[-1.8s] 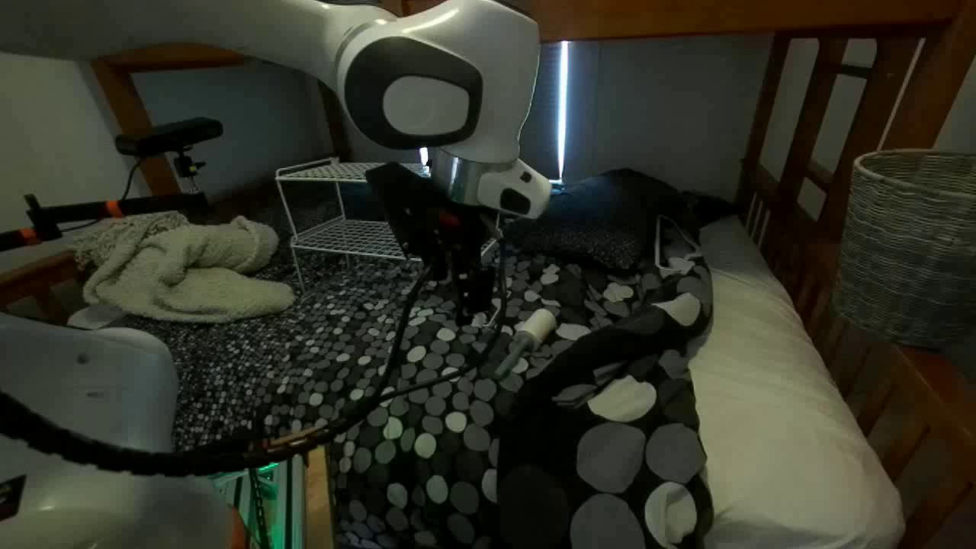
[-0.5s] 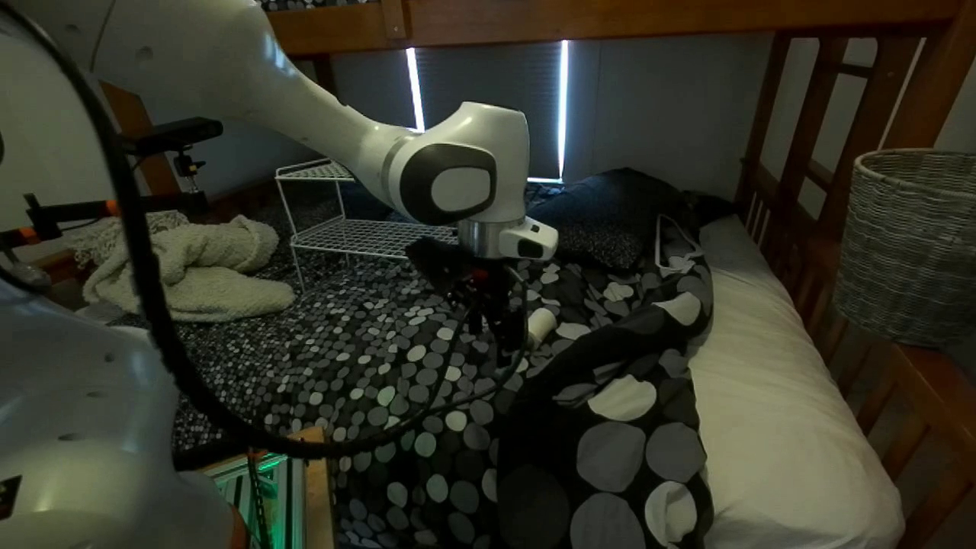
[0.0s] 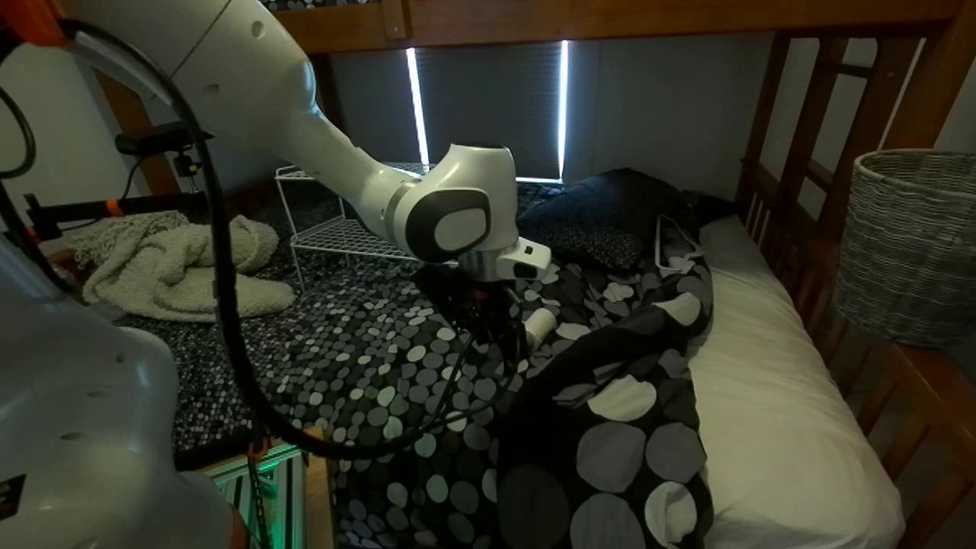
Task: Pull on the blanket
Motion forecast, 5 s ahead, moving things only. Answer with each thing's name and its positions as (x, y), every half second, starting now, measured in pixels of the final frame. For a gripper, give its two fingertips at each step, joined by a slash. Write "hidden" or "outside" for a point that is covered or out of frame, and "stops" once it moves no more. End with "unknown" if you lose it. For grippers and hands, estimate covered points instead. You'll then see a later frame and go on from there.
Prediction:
gripper: (510, 373)/(483, 345) (520, 369)/(492, 343) (540, 376)/(510, 351) (537, 390)/(507, 367) (535, 397)/(506, 377) (530, 404)/(507, 389) (531, 410)/(524, 406) (566, 420)/(563, 419) (609, 443)/(606, 441) (615, 446)/(613, 445) (719, 497)/(716, 495)

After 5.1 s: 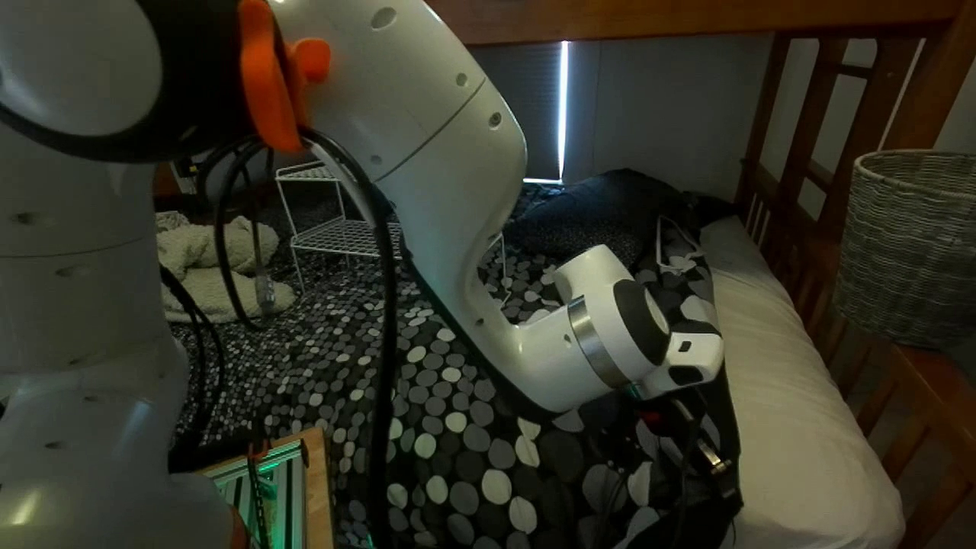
black and grey polka-dot blanket: (477, 381) (483, 383) (495, 385) (508, 388) (514, 389) (518, 390) (523, 390) (526, 391) (531, 392) stops
gripper: (731, 502)/(728, 500) (754, 507)/(751, 504) (791, 510)/(789, 507) (863, 527)/(860, 524) outside (905, 547)/(904, 543) (903, 547)/(904, 545) (918, 547)/(918, 543) outside/(936, 543) outside/(942, 511) (964, 543)/(931, 491)

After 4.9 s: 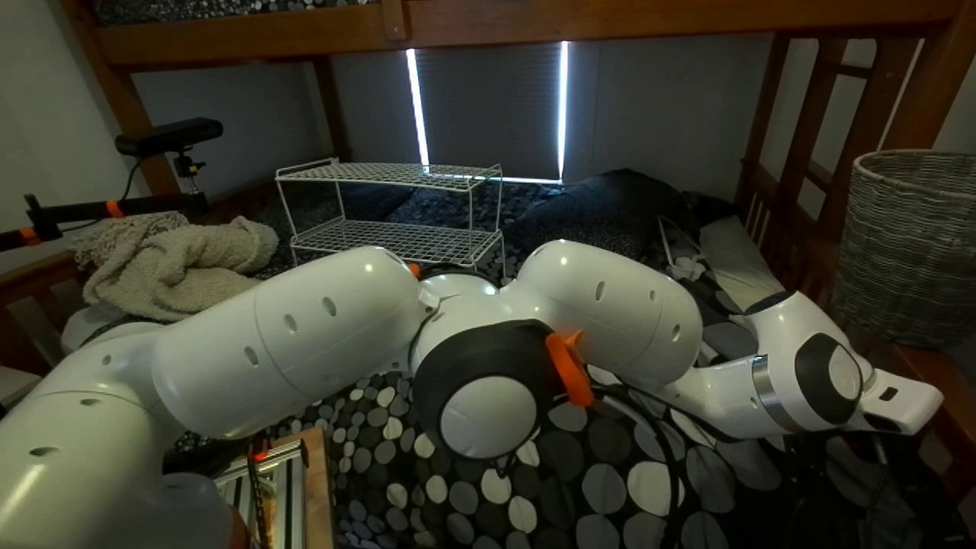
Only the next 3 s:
gripper: (966, 546)/(934, 493) (961, 526)/(917, 475) (945, 524)/(893, 472) (936, 481)/(885, 434) (887, 445)/(843, 403) (863, 435)/(822, 394) (861, 436)/(820, 394)

